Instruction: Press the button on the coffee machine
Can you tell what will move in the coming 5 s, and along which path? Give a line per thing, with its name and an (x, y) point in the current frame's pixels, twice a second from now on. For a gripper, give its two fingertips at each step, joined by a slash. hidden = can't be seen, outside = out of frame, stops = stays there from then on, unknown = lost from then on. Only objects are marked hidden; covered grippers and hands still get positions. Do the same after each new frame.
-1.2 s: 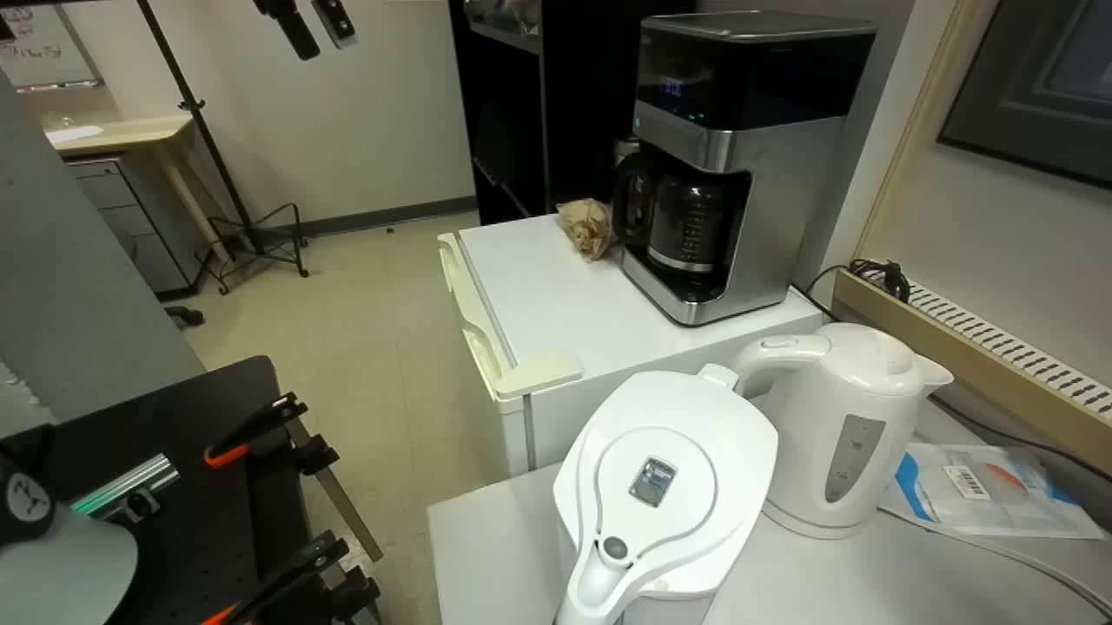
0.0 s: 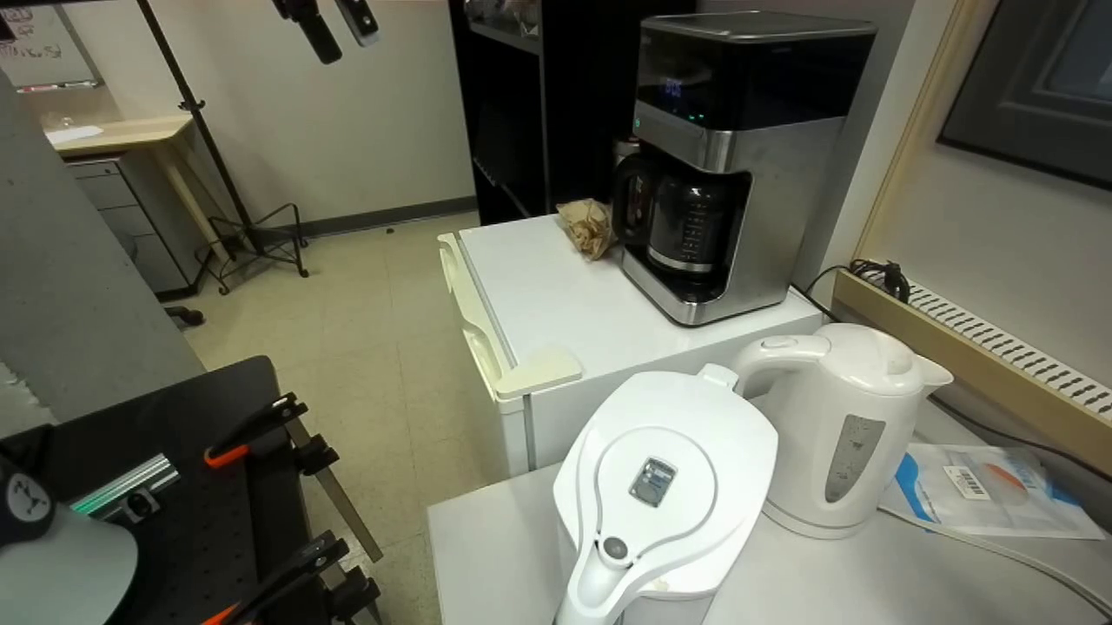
black robot gripper: (330, 59)/(368, 40) (399, 65)/(428, 49) (468, 71)/(488, 59) (536, 78)/(548, 69) (593, 100)/(603, 91) (630, 117)/(639, 110) (653, 126)/(662, 119) (662, 132)/(671, 125) (672, 137)/(680, 130) stops

